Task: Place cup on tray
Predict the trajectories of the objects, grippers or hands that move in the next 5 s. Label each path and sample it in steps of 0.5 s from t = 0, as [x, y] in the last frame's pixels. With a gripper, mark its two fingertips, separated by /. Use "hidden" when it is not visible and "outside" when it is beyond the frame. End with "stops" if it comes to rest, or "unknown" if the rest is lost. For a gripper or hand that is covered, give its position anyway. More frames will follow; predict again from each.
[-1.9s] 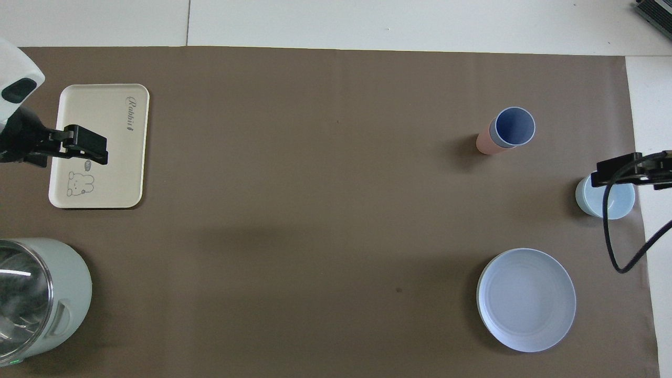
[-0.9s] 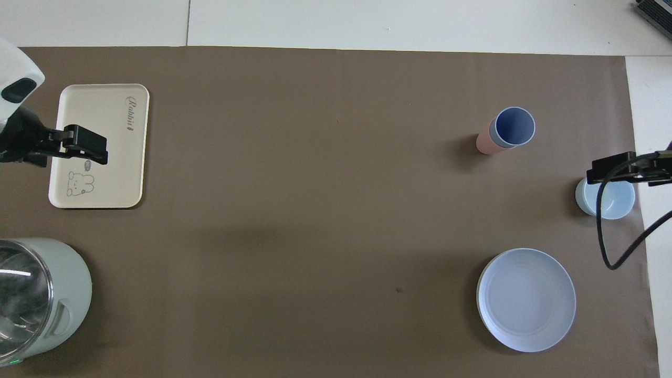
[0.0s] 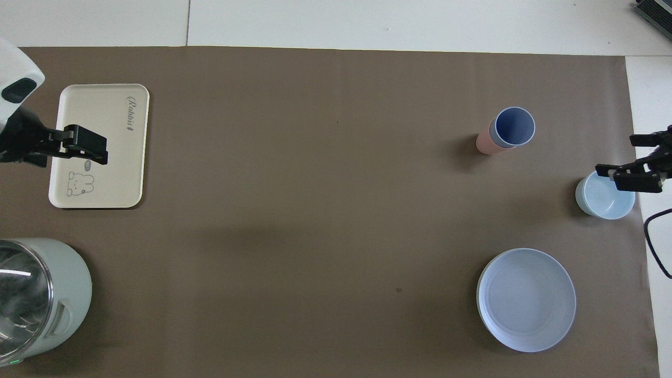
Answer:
blue ribbed cup: [508, 130] [508, 130] [508, 130] [508, 130] [508, 130] [507, 128] [506, 128] [505, 129] [508, 127] [509, 111] [506, 98]
pink cup: [500, 134] [500, 134] [500, 134] [500, 134] [500, 134] [499, 133] [498, 132] [497, 133] [499, 132] [502, 120] [501, 113]
robot's left gripper: [101, 157]/[44, 160] [101, 157]/[44, 160] [101, 157]/[44, 160] [101, 157]/[44, 160] [101, 157]/[44, 160] [100, 157]/[42, 160] [100, 158]/[42, 161] [106, 152]/[49, 155] [127, 143]/[76, 149] [227, 111]/[188, 131] [266, 98]/[230, 121]
robot's right gripper: [633, 140]/[600, 168] [588, 137]/[568, 165] [545, 135]/[529, 164] [529, 127]/[512, 156] [520, 122]/[502, 151] [515, 119]/[497, 147] [507, 119]/[489, 147] [502, 118]/[484, 146] [501, 118]/[484, 141] [505, 105]/[485, 127] [512, 97]/[488, 118]

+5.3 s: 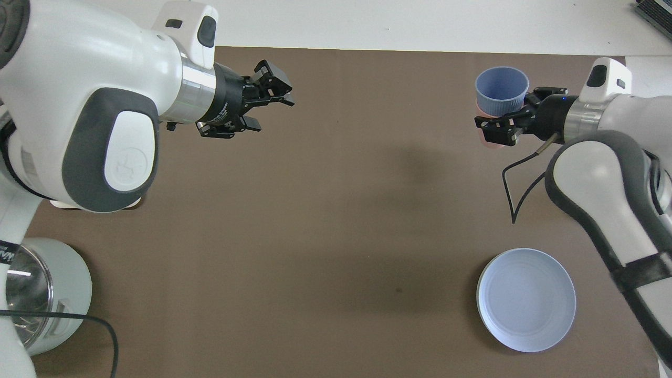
blue ribbed cup: [500, 97] [450, 105] [409, 125] [393, 134] [393, 134] [393, 134] [389, 124] [345, 103] [225, 76] [125, 73] [77, 99]
pink cup: [498, 116] [454, 124] [416, 146] [403, 153] [403, 153] [403, 153] [404, 152] [407, 150] [429, 136] [477, 110] [510, 100]
robot's left gripper: [287, 98]/[256, 122] [340, 95]/[317, 123] [359, 95]/[340, 123] [367, 104]/[348, 129] [379, 123]/[361, 143] [381, 134]/[371, 144] [373, 135]/[370, 137] [323, 92]/[320, 95] [193, 66]/[190, 69] [78, 55]/[76, 56] [49, 91]/[46, 92]
robot's right gripper: [506, 100]/[479, 120] [464, 111]/[431, 130] [430, 131]/[395, 150] [418, 139]/[384, 159] [418, 139]/[385, 158] [418, 139]/[385, 158] [419, 138]/[385, 158] [421, 137]/[387, 157] [444, 120]/[409, 140] [498, 88]/[468, 109] [511, 83]/[487, 102]

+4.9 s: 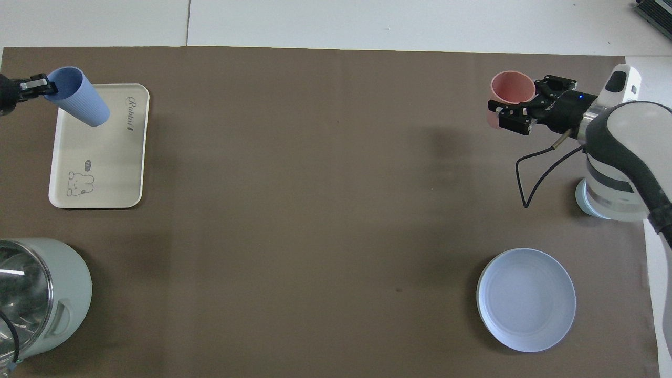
blue ribbed cup: [78, 97] [73, 115] stops
pink cup: [510, 99] [510, 106] [507, 118] [501, 127] stops
robot's left gripper: [49, 87]/[46, 88] [45, 105]/[42, 105] [51, 95]/[34, 100] [81, 84]/[35, 83] [104, 117]/[46, 111] [88, 165]/[26, 161] [94, 165]/[36, 163] [84, 162]/[23, 160] [86, 155]/[26, 154] [89, 157]/[30, 155] [104, 160]/[46, 156]
robot's right gripper: [514, 84]/[489, 103] [511, 90]/[490, 111] [513, 104]/[493, 125] [505, 113]/[486, 134] [508, 114]/[486, 139] [517, 105]/[492, 129] [533, 97]/[503, 120] [550, 101]/[512, 119] [583, 141]/[535, 146] [636, 177]/[579, 174] [638, 187]/[581, 184]

